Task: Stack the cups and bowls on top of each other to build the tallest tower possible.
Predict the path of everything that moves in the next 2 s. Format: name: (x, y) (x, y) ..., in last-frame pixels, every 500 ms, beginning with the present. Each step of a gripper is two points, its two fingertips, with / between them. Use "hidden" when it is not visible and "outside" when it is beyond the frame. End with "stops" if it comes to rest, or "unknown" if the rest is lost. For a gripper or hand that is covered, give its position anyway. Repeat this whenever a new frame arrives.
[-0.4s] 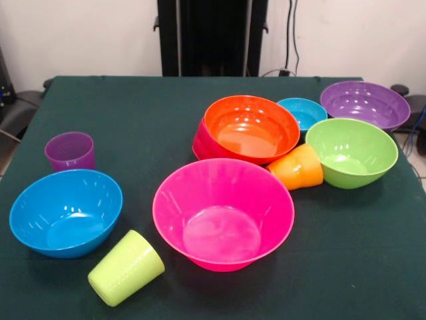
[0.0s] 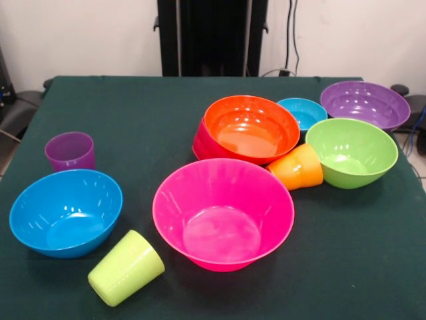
gripper: outside outside outside (158, 11)/(126, 12) (176, 68)/(150, 72)

